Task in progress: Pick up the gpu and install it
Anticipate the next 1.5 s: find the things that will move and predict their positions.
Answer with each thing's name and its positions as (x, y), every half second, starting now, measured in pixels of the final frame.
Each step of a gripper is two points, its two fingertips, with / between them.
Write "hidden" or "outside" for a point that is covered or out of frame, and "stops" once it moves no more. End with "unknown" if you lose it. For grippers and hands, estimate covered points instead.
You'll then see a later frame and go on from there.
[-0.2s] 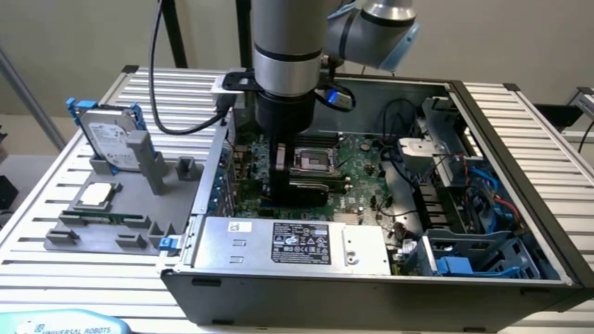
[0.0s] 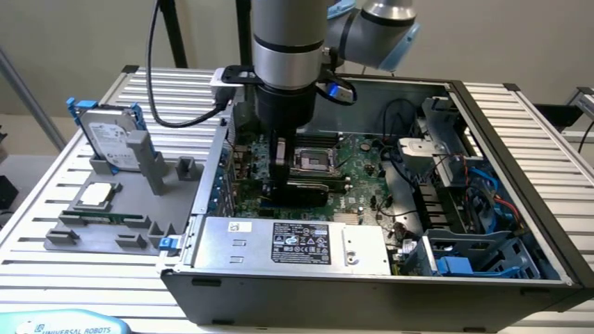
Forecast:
gripper: (282, 171)/(280, 185) (282, 167)/(281, 176) (281, 170)/(281, 170) (281, 170)/(281, 170)

